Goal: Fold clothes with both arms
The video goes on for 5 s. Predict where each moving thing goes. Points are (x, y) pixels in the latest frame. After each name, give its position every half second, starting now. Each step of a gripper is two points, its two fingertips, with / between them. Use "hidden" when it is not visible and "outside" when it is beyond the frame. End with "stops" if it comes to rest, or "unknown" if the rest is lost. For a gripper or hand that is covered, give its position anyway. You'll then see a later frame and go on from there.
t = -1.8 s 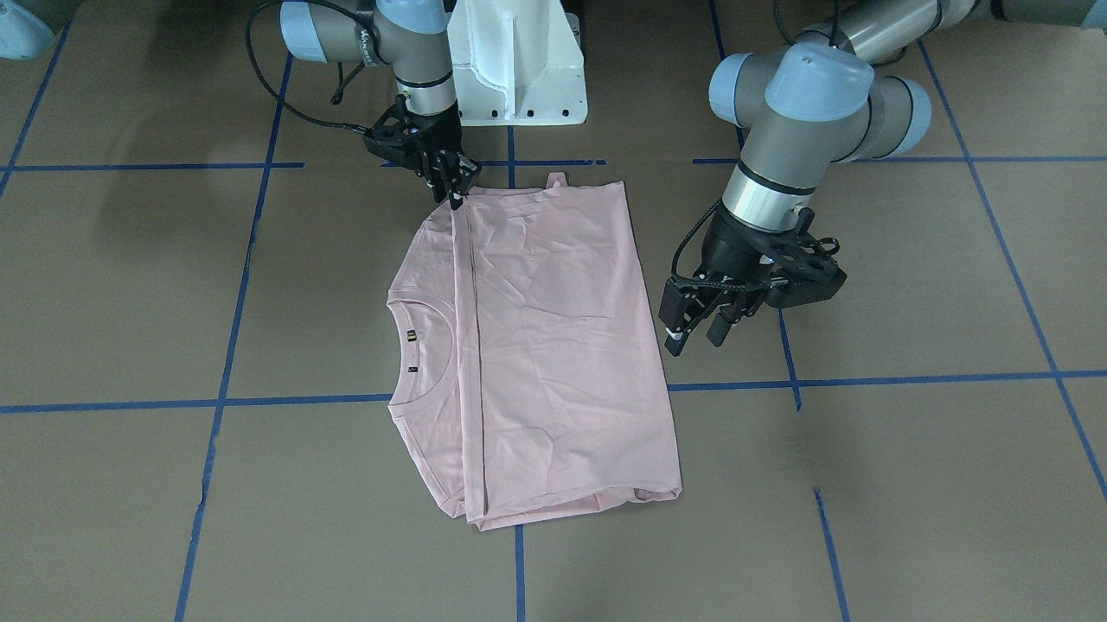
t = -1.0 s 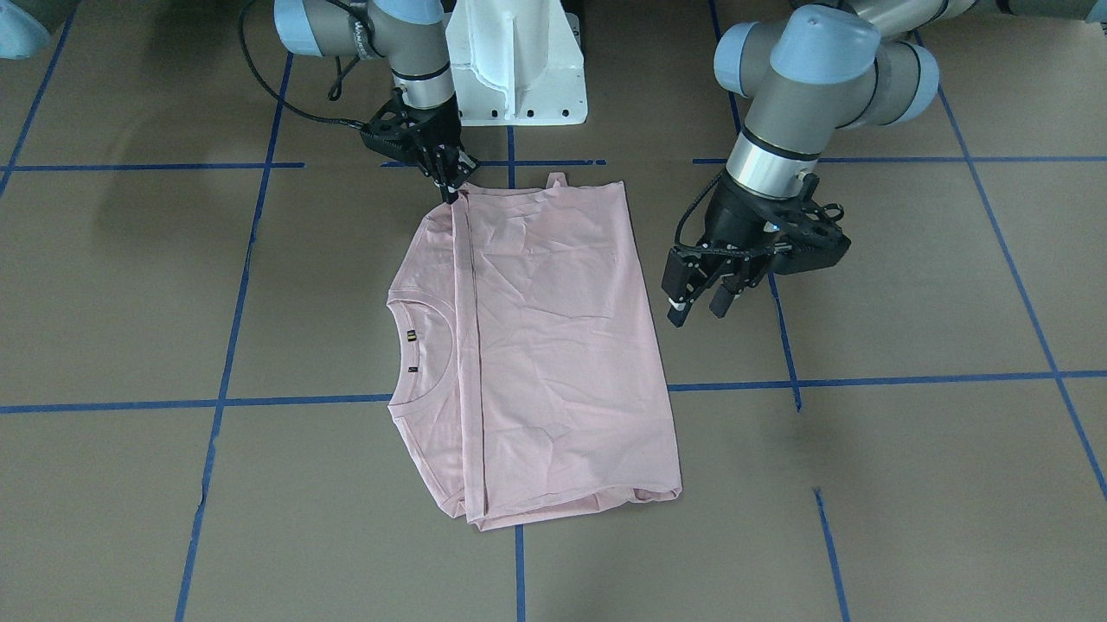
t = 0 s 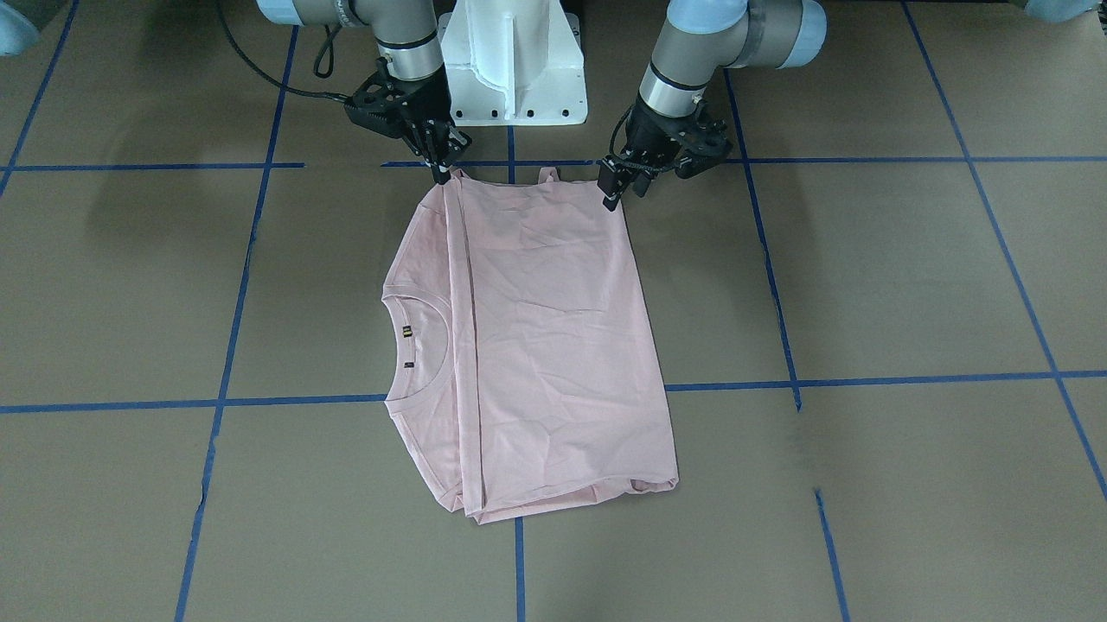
pink t-shirt: (529, 351) (529, 350) (529, 349) (529, 348) (528, 346) (523, 340) (515, 331) stops
robot's left gripper: (633, 191)/(606, 204) (623, 182)/(598, 194) (618, 179)/(598, 188) (617, 179)/(601, 187) (608, 181)/(608, 181) (604, 135)/(604, 136) (622, 152)/(622, 153) (637, 254)/(637, 254) (632, 318)/(631, 318) (668, 407)/(649, 412) (717, 407)/(664, 418)
robot's right gripper: (444, 182)/(443, 182) (443, 182)/(443, 182) (444, 182)/(443, 182) (444, 182)/(444, 182) (442, 183)/(442, 183) (430, 122)/(429, 122) (404, 135)/(404, 135) (420, 253)/(420, 252) (417, 302)/(416, 302) (430, 421)/(414, 412) (394, 444)/(339, 419)

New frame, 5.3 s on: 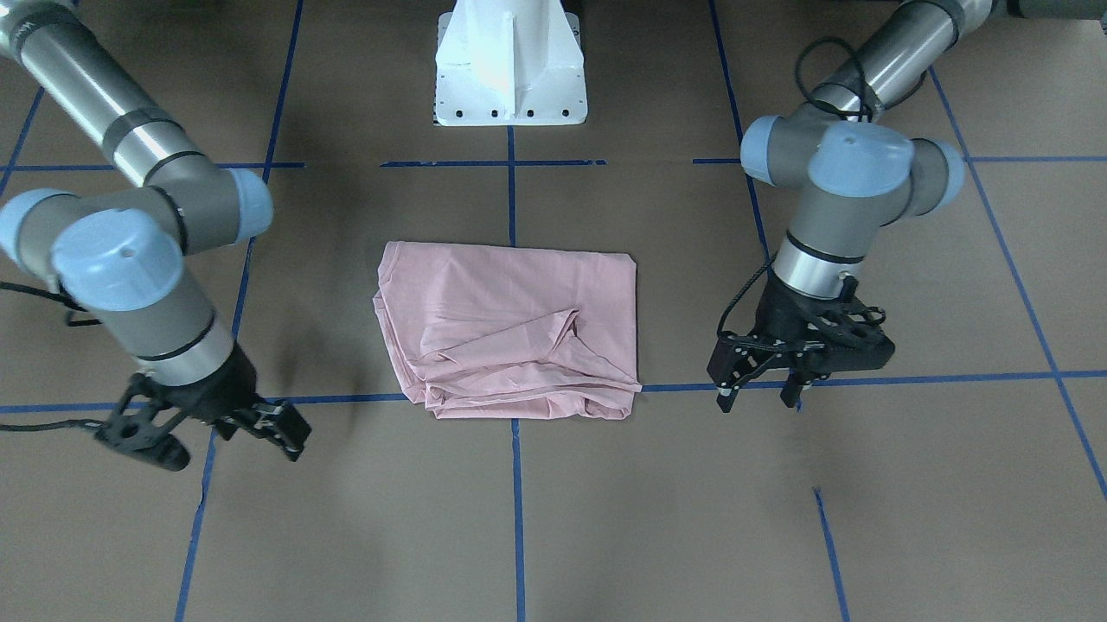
robot's left gripper: (776, 407)/(719, 412) (1029, 399)/(952, 382) outside outside outside outside outside outside outside outside outside
robot's right gripper: (300, 455)/(239, 436) (19, 450)/outside outside outside outside outside outside outside outside outside outside

